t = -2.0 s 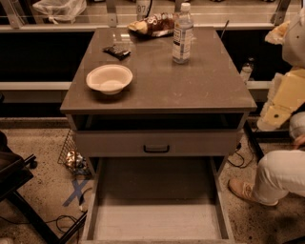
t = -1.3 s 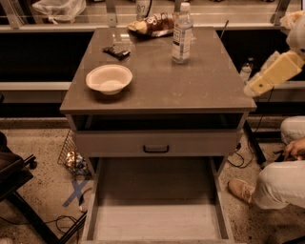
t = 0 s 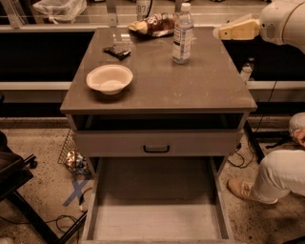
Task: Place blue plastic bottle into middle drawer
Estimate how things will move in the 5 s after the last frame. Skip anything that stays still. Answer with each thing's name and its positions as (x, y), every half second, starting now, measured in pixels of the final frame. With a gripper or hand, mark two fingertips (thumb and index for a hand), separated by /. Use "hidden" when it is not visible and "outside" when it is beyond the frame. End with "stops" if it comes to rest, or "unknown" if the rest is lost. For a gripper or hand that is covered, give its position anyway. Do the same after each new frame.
clear plastic water bottle: (183, 35) (183, 35) (183, 35) (183, 35) (183, 35) (174, 33) (170, 32) (169, 28) (168, 16) (179, 9) (178, 16)
robot gripper: (215, 34)/(215, 30) (206, 39)/(206, 34) (188, 43)/(190, 39) (173, 44)/(176, 39) (160, 41)/(167, 36) (158, 34)/(167, 29) (160, 33)/(167, 28) (158, 30)/(166, 25) (157, 19)/(165, 14) (166, 11)/(176, 6) (163, 19)/(176, 10)
human hand: (299, 140)/(303, 145) (299, 140)/(303, 146) (298, 141)/(303, 146) (298, 141)/(303, 147) outside outside outside outside outside (296, 140)/(291, 146) (298, 141)/(293, 147)

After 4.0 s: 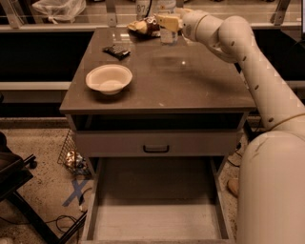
clear plastic water bottle: (168, 16) (179, 9) (178, 16) (171, 38) (204, 86) (237, 120) (210, 134) (175, 153) (157, 168) (146, 178) (142, 182)
robot gripper: (157, 19)/(165, 14) (166, 11)/(176, 6) (163, 19)/(176, 10) (157, 48)/(171, 33) (189, 95)/(204, 80) (221, 126)/(238, 111) (196, 141)/(211, 127) (165, 161)/(176, 146) (148, 175)/(157, 159) (138, 185)/(146, 170) (134, 189)/(142, 174)

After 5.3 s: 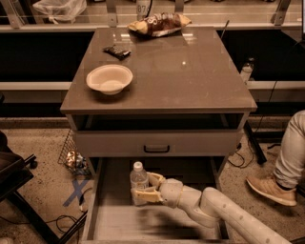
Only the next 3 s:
clear plastic water bottle: (139, 185) (135, 190) (135, 192) (136, 195) (137, 197) stops
robot gripper: (132, 192)/(139, 177) (129, 196)/(136, 182) (131, 197)/(136, 182) (131, 200)/(137, 185) (131, 203)/(137, 188) stops

